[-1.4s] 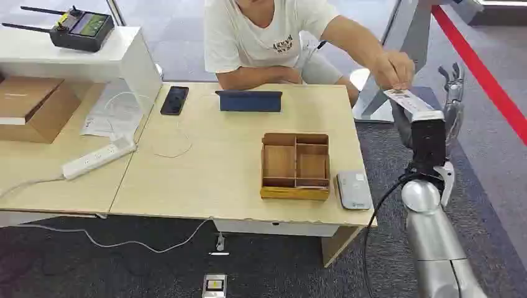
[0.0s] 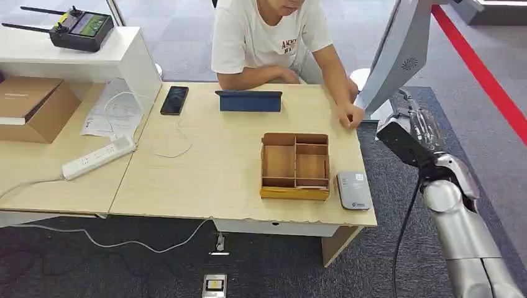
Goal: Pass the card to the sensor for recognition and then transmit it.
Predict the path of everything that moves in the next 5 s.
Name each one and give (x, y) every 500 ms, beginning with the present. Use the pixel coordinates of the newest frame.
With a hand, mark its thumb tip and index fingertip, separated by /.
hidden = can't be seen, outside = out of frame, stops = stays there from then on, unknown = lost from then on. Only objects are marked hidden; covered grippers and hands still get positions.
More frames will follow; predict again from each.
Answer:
white ID card: (402, 122) (388, 141) (375, 160) (364, 175) (357, 182) (357, 183) (356, 183) (361, 140) (366, 97) (353, 89) hidden
five-fingered robot hand: (397, 116)/(400, 110) (384, 137)/(387, 131) (370, 158)/(374, 151) (361, 173)/(365, 165) (358, 180)/(362, 173) (359, 182)/(363, 175) (358, 181)/(361, 174) (360, 139)/(361, 133) (361, 97)/(361, 91) (348, 91)/(346, 83) (340, 96)/(338, 63)
human hand on the right: (347, 125)/(352, 126) (347, 126)/(353, 127) (348, 126)/(354, 127) (348, 127)/(354, 128) (348, 128)/(354, 128) (348, 128)/(354, 128) (348, 128)/(354, 128) (346, 110)/(355, 110) (345, 92)/(356, 92) (335, 86)/(346, 89) (329, 88)/(340, 95)

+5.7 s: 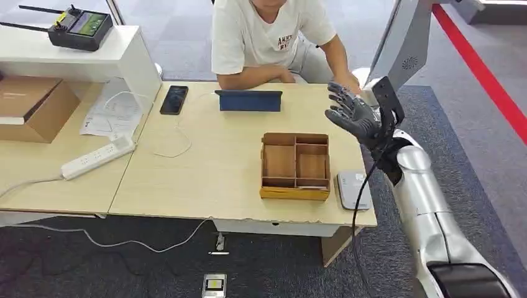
five-fingered robot hand: (325, 113)/(329, 86) (322, 172)/(322, 132) (321, 200)/(322, 155) (318, 204)/(321, 158) (313, 201)/(314, 154) (309, 198)/(307, 149) (306, 198)/(302, 150) (303, 201)/(300, 155) (307, 201)/(305, 157) (312, 200)/(312, 158) (315, 199)/(316, 159)
human hand on the right: (342, 99)/(354, 104) (340, 114)/(353, 122) stops

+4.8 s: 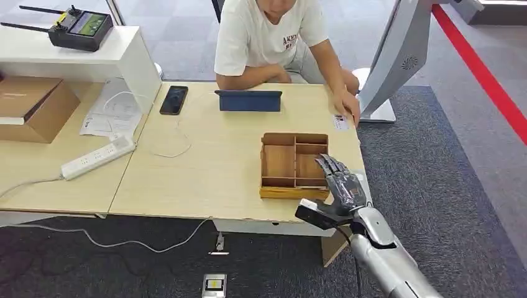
tan printed card: (312, 189) (312, 189) (312, 189) (312, 184) (313, 181) (320, 168) (330, 148) (339, 123) (336, 67) (325, 63) (322, 83)
five-fingered robot hand: (315, 200)/(316, 159) (315, 196)/(316, 158) (315, 193)/(315, 158) (317, 185)/(315, 170) (319, 181)/(316, 175) (325, 168)/(321, 162) (334, 145)/(329, 141) (343, 118)/(337, 114) (343, 56)/(336, 54) (344, 53)/(339, 51) (402, 75)/(406, 74)
human hand on the right: (343, 114)/(356, 125) (343, 114)/(356, 125) (343, 114)/(356, 125) (343, 114)/(356, 125) (343, 114)/(356, 125) (344, 111)/(356, 121) (344, 105)/(357, 114) (340, 107)/(352, 109) (329, 75)/(344, 80) (325, 64)/(336, 69) (318, 82)/(331, 85)

